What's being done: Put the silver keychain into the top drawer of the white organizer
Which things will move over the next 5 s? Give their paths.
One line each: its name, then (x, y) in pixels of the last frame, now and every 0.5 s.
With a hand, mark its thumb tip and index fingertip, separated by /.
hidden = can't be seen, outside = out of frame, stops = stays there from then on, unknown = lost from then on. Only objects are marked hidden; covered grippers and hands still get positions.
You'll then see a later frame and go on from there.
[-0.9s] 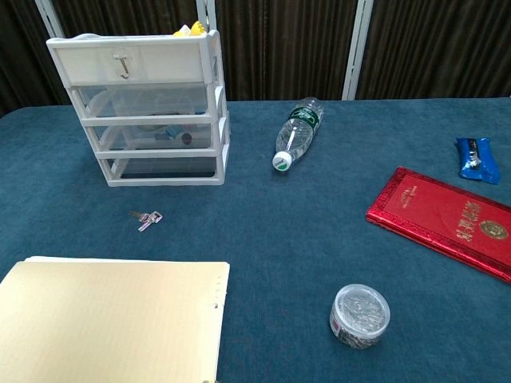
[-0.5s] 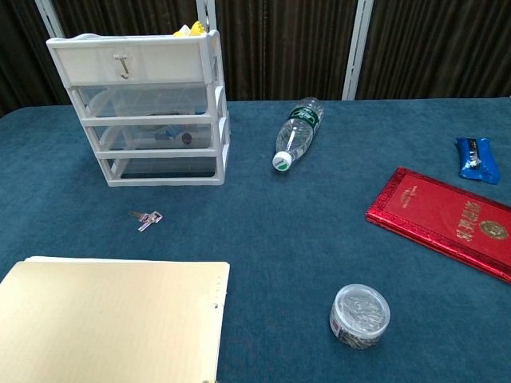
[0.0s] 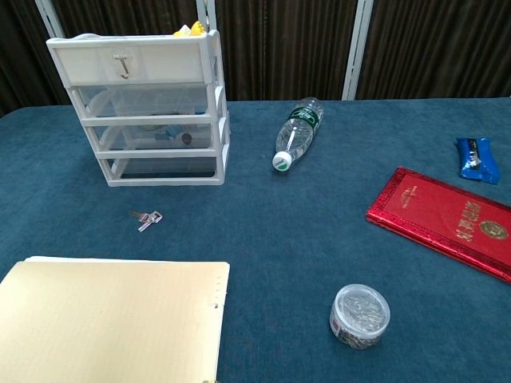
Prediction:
silver keychain with keys: (147, 219) (147, 219) (147, 219) (147, 219) (147, 219) (147, 219) (147, 220) (148, 221) (148, 191) (136, 161) (113, 129)
robot hand: outside outside (141, 207)/(144, 201) (149, 211)/(148, 205) (148, 219)/(148, 211) (149, 223)/(150, 215) (151, 226)/(150, 219) (152, 226)/(149, 221) (149, 191)/(145, 186) (138, 156)/(133, 151) (117, 121)/(112, 116)

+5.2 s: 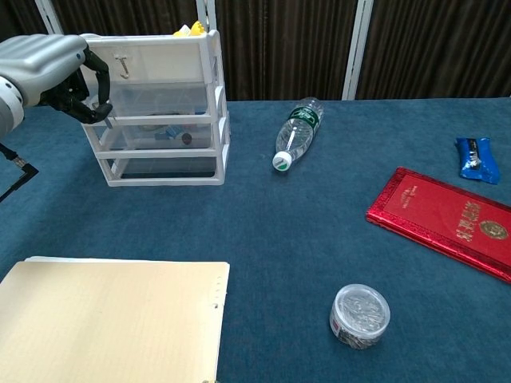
silver keychain with keys: (103, 116) (113, 99) (108, 91) (111, 93) (119, 94) (114, 93) (110, 92) (115, 90) (125, 93) (130, 93) (130, 93)
robot hand: (109, 107)/(103, 102) (117, 88)/(111, 83) (113, 81)/(106, 77) (117, 81)/(110, 77) (123, 82)/(117, 77) (118, 81)/(111, 76) (115, 81)/(109, 76) (122, 81)/(114, 77) (127, 85)/(123, 80) (111, 80)/(111, 63) (81, 72)/(85, 26)

